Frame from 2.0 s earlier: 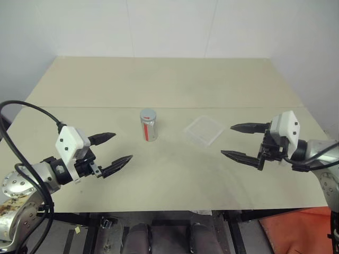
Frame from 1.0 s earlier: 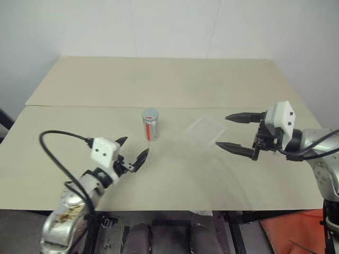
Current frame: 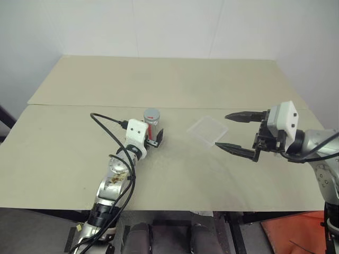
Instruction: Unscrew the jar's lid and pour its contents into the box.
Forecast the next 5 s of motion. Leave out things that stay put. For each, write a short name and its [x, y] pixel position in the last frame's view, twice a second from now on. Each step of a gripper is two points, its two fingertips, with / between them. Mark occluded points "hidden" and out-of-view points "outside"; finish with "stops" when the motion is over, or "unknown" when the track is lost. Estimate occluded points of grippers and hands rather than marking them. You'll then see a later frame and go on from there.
silver jar with red stripe: [153, 126] [153, 126] [153, 126] [146, 128] [150, 125] [159, 123] [159, 124] [159, 132] [163, 153] [157, 142] [152, 129]
grey lid with red arrow: [151, 114] [152, 115] [153, 115] [145, 115] [147, 107] [157, 106] [158, 108] [159, 116] [165, 138] [157, 127] [150, 114]
left gripper: [141, 122]/[163, 128] [144, 121]/[162, 126] [146, 120]/[162, 124] [141, 120]/[155, 128] [157, 118]/[163, 130] [166, 116]/[171, 130] [166, 118]/[171, 131] [167, 127]/[170, 141] [171, 151]/[172, 166] [164, 138]/[167, 152] [158, 122]/[163, 134]
right gripper: [225, 117]/[215, 143] [224, 117]/[215, 144] [224, 117]/[215, 145] [218, 110]/[208, 137] [178, 82]/[167, 106] [160, 95]/[148, 115] [157, 96]/[145, 116] [153, 104]/[149, 125] [153, 128]/[164, 152] [159, 115]/[164, 142] [171, 95]/[160, 116]

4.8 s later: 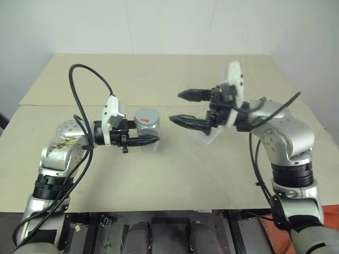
silver jar with red stripe: [149, 132] [157, 124] [159, 122] [154, 124] [150, 127] [150, 127] [155, 120] [160, 117] [156, 121] [151, 125] [149, 126]
grey lid with red arrow: [147, 117] [156, 108] [158, 106] [153, 108] [149, 110] [148, 110] [154, 104] [158, 100] [155, 104] [150, 108] [148, 111]
left gripper: [156, 125]/[160, 138] [162, 117]/[168, 129] [163, 115]/[170, 127] [159, 117]/[165, 129] [157, 120]/[162, 132] [156, 119]/[162, 131] [159, 112]/[165, 124] [162, 109]/[170, 121] [160, 113]/[167, 125] [158, 117]/[163, 129] [156, 120]/[162, 132]
right gripper: [177, 95]/[169, 118] [162, 94]/[148, 114] [160, 94]/[144, 113] [165, 96]/[149, 114] [173, 96]/[157, 115] [183, 93]/[167, 112] [175, 91]/[160, 110] [165, 89]/[148, 107] [162, 91]/[145, 110] [165, 92]/[148, 111] [168, 89]/[151, 108]

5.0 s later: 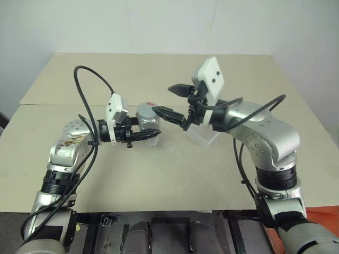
right gripper: [168, 89]/[151, 108] [155, 95]/[139, 114] [158, 97]/[141, 116] [160, 99]/[145, 119] [166, 100]/[151, 119] [170, 98]/[155, 117] [173, 99]/[159, 118] [179, 105]/[169, 126] [167, 101]/[157, 123] [158, 101]/[149, 123] [150, 101]/[138, 123]

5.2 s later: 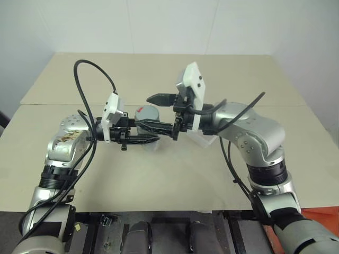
silver jar with red stripe: [148, 131] [148, 131] [148, 131] [147, 132] [148, 140] [149, 147] [148, 134] [147, 117] [145, 114] [174, 97] [214, 95]
grey lid with red arrow: [147, 114] [147, 115] [146, 115] [149, 113] [162, 106] [175, 98] [201, 102] [226, 123] [237, 131] [240, 130] [245, 131]
left gripper: [156, 125]/[160, 138] [156, 125]/[160, 139] [155, 125]/[159, 139] [155, 127]/[159, 140] [156, 135]/[159, 149] [157, 143]/[159, 157] [154, 130]/[159, 143] [153, 112]/[159, 124] [150, 108]/[158, 120] [177, 98]/[185, 89] [222, 97]/[228, 92]
right gripper: [146, 100]/[134, 123] [147, 101]/[135, 122] [149, 103]/[138, 124] [149, 105]/[141, 123] [161, 98]/[155, 116] [174, 90]/[168, 109] [202, 95]/[193, 108] [229, 115]/[218, 123] [243, 122]/[226, 132] [238, 104]/[221, 117] [240, 108]/[225, 121]

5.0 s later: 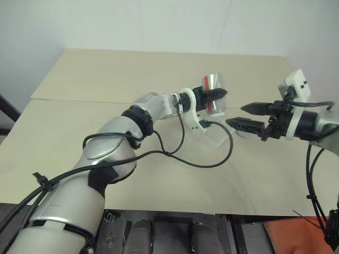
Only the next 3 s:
silver jar with red stripe: [214, 95] [212, 97] [184, 80] [152, 98] [152, 112] [151, 119] [151, 119]
left gripper: [222, 97]/[228, 92] [220, 100]/[224, 95] [187, 80]/[194, 75] [147, 95]/[159, 100] [145, 109]/[161, 113] [140, 119]/[163, 125] [133, 129]/[155, 137]
right gripper: [240, 108]/[225, 121] [244, 114]/[229, 128] [242, 117]/[229, 129] [241, 115]/[227, 129] [239, 115]/[225, 129] [238, 115]/[224, 130] [237, 117]/[223, 132]

